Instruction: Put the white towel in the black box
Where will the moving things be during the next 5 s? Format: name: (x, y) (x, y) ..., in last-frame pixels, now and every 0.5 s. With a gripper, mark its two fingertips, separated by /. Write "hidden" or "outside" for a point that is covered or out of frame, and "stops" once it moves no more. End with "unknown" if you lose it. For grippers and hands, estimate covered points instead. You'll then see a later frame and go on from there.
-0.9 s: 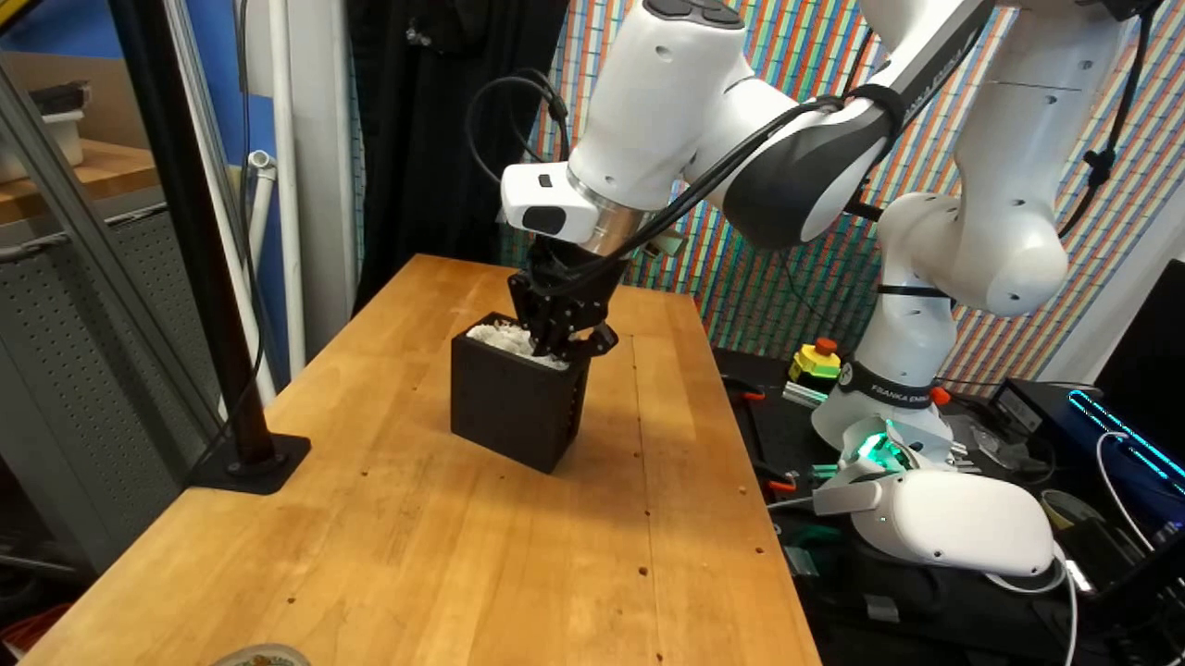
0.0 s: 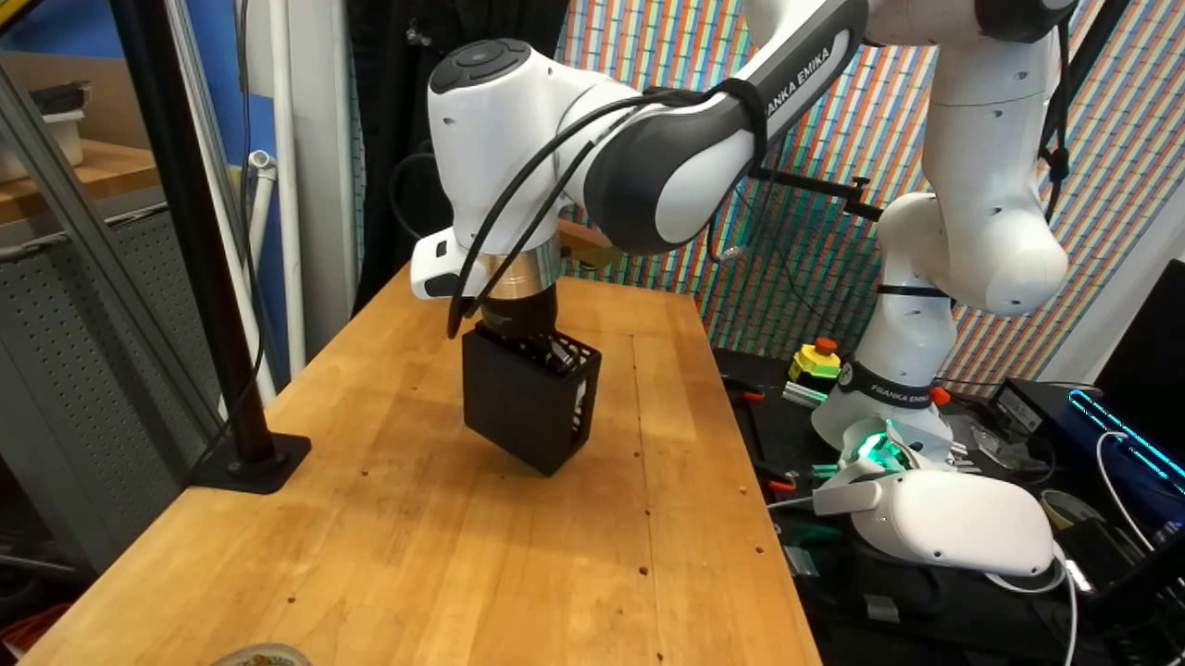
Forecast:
white towel: (542, 385) (544, 385) (544, 381) (544, 378) (544, 376) (540, 379) (530, 385) (531, 386) (550, 400) (557, 410) (555, 414)
gripper: (531, 391)/(534, 393) (542, 387)/(545, 388) (570, 342)/(573, 343) (571, 318)/(574, 320) (569, 342)/(572, 344) (525, 352)/(527, 355) (486, 348)/(488, 351) (503, 349)/(506, 351) (539, 375)/(541, 377) (555, 396)/(557, 398) (554, 404)/(556, 406)

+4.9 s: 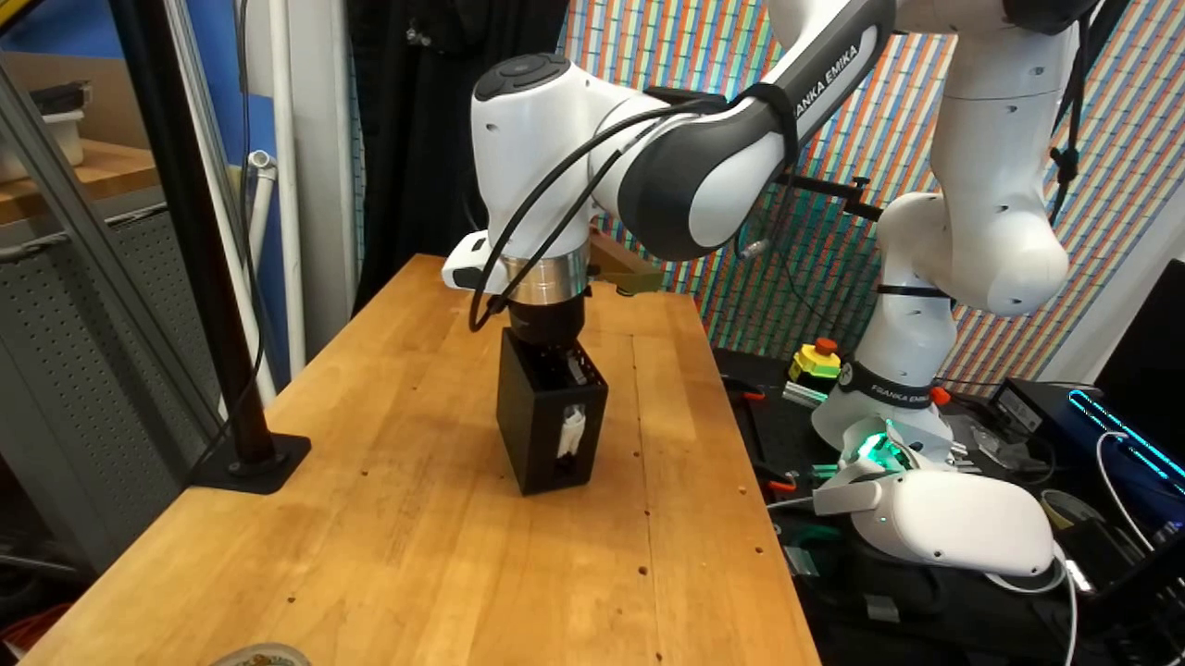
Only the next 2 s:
gripper: (555, 404)/(556, 406) (551, 404)/(552, 406) (547, 402)/(548, 404) (544, 351)/(546, 353) (563, 284)/(571, 291)

